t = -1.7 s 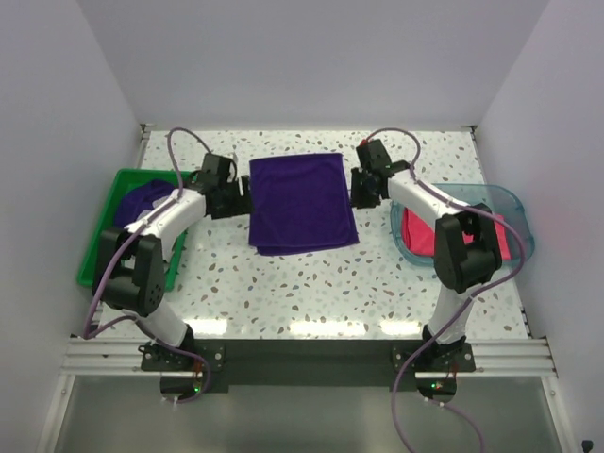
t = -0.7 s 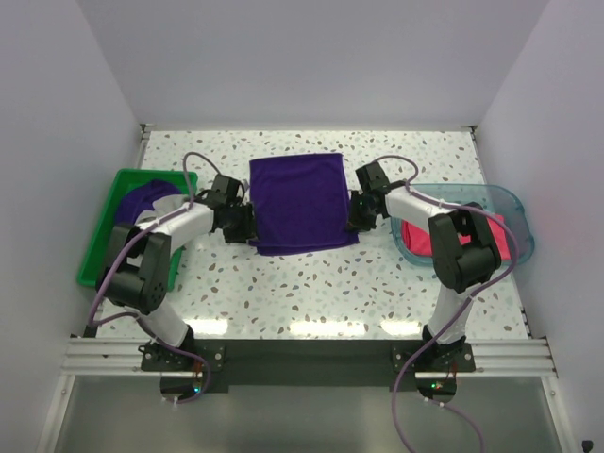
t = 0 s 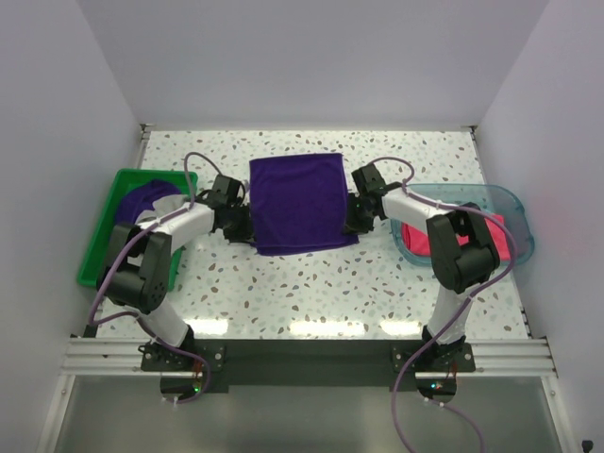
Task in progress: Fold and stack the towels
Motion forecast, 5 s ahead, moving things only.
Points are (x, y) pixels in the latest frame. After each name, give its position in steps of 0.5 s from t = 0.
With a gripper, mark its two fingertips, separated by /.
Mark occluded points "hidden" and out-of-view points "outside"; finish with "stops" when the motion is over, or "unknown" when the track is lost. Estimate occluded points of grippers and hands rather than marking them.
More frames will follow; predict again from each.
purple towel: (301, 204) (301, 204) (302, 204) (304, 205) (305, 208) (306, 210) (308, 212) (309, 214) stops
robot's left gripper: (250, 241)/(256, 240) (250, 244)/(256, 243) (254, 238)/(254, 238) (259, 226)/(259, 226) (261, 255)/(261, 255) (264, 235)/(264, 235) (264, 261)/(264, 261) (267, 262)/(267, 262) (267, 261)/(268, 261) (265, 266)/(265, 266) (264, 266)/(264, 266)
robot's right gripper: (343, 232)/(348, 233) (344, 232)/(349, 233) (348, 233)/(348, 233) (357, 210)/(357, 210) (361, 236)/(361, 236) (360, 218)/(360, 218) (366, 233)/(366, 233) (367, 240)/(371, 240) (360, 233)/(365, 233) (354, 252)/(358, 252) (355, 251)/(359, 252)

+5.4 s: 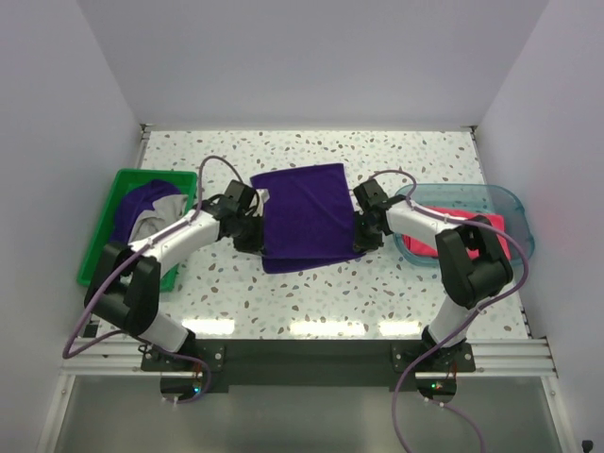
purple towel: (306, 218) (304, 222) (305, 223) (306, 223) (306, 223) (305, 225) (304, 237) (303, 249) (302, 255) stops
robot's left gripper: (265, 254)/(266, 254) (261, 275)/(265, 275) (256, 256)/(274, 257) (254, 269)/(271, 271) (255, 269)/(270, 270) (272, 269)/(282, 270) (257, 293)/(266, 294) (252, 274)/(270, 277) (259, 277)/(273, 279) (257, 283)/(274, 286) (257, 203)/(282, 211)
robot's right gripper: (355, 251)/(359, 252) (355, 251)/(359, 252) (355, 243)/(361, 243) (356, 242)/(361, 242) (357, 243)/(359, 243) (357, 248)/(359, 248) (356, 278)/(359, 278) (344, 236)/(349, 235) (337, 233)/(340, 233) (345, 230)/(350, 229) (346, 186)/(355, 178)

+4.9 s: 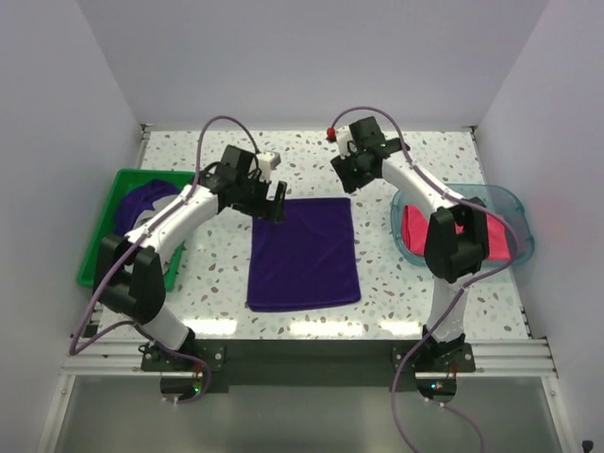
purple towel: (304, 255) (304, 255) (304, 255) (304, 255) (304, 255) (304, 255) (302, 244) (304, 227) (305, 232) (306, 244) (307, 247)
robot's left gripper: (259, 211)/(284, 220) (258, 182)/(277, 198) (256, 189)/(270, 207) (259, 197)/(269, 209) (255, 198)/(263, 207) (255, 201)/(262, 209) (258, 202)/(258, 202) (253, 182)/(253, 182) (253, 209)/(253, 209) (255, 233)/(255, 233) (257, 248)/(257, 248)
robot's right gripper: (345, 190)/(355, 183) (347, 203)/(353, 196) (342, 200)/(347, 194) (345, 201)/(345, 201) (345, 201)/(345, 201) (345, 201)/(345, 201) (346, 197)/(346, 197) (348, 167)/(348, 167) (360, 193)/(360, 193) (363, 229)/(363, 229) (365, 242)/(365, 242)

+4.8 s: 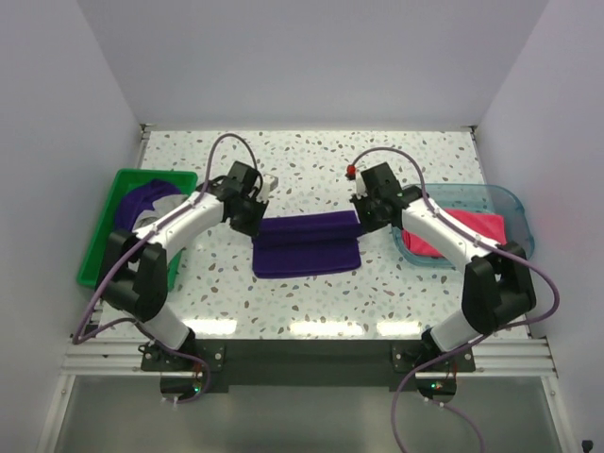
purple towel: (307, 244) (308, 249) (307, 249) (305, 237) (303, 225) (304, 238) (305, 246) stops
robot's left gripper: (257, 236)/(257, 236) (256, 262)/(256, 262) (256, 250)/(256, 250) (253, 201)/(253, 201) (248, 175)/(248, 175) (247, 208)/(247, 208) (252, 251)/(253, 251) (253, 248)/(254, 248) (253, 260)/(255, 260) (245, 266)/(260, 268) (256, 246)/(270, 248)
robot's right gripper: (363, 227)/(363, 227) (364, 254)/(364, 254) (363, 252)/(363, 252) (360, 199)/(360, 199) (357, 175)/(357, 175) (358, 198)/(358, 198) (363, 237)/(363, 237) (362, 235)/(362, 235) (362, 241)/(362, 241) (356, 256)/(361, 255) (353, 245)/(360, 244)

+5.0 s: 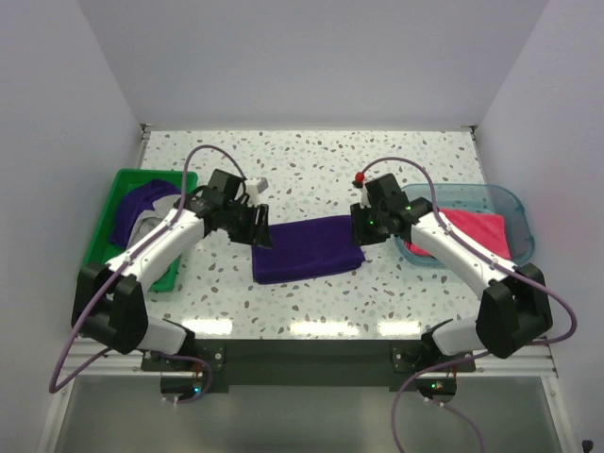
purple towel: (308, 249) (310, 251) (312, 250) (317, 251) (320, 252) (307, 254) (294, 255) (285, 256) stops
robot's left gripper: (260, 245)/(273, 247) (265, 287)/(269, 287) (256, 277)/(259, 277) (246, 253)/(259, 252) (270, 260)/(281, 261) (257, 267)/(268, 268) (240, 265)/(251, 265) (242, 240)/(265, 245) (316, 269)/(330, 289) (329, 279)/(337, 294) (328, 283)/(332, 289)
robot's right gripper: (351, 243)/(358, 241) (348, 262)/(355, 262) (354, 268)/(361, 268) (364, 261)/(375, 261) (362, 259)/(386, 260) (354, 244)/(362, 244) (340, 240)/(343, 240) (346, 217)/(368, 218) (360, 232)/(391, 236) (373, 240)/(404, 246) (370, 241)/(402, 248)

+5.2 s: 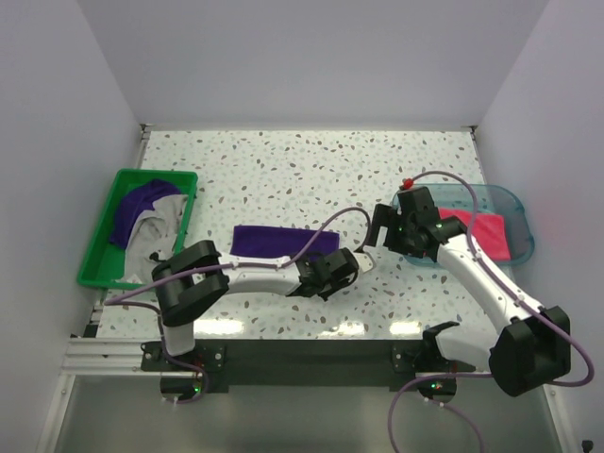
purple towel: (285, 257) (285, 257) (286, 257) (288, 257) (291, 258) (323, 243) (391, 225) (420, 211) (426, 211) (439, 214) (444, 217)
robot's left gripper: (329, 283)/(330, 285) (327, 274)/(327, 275) (329, 273)/(330, 274) (330, 273)/(331, 274) (330, 266)/(341, 279) (287, 211)/(316, 227) (226, 218)/(259, 228) (217, 219)/(251, 228) stops
robot's right gripper: (366, 242)/(397, 250) (346, 242)/(370, 256) (329, 249)/(351, 267) (321, 253)/(333, 263) (329, 255)/(329, 255) (360, 217)/(360, 217) (427, 201)/(427, 201) (465, 191)/(465, 191) (475, 197)/(475, 197) (484, 197)/(485, 197) (488, 204)/(488, 204)

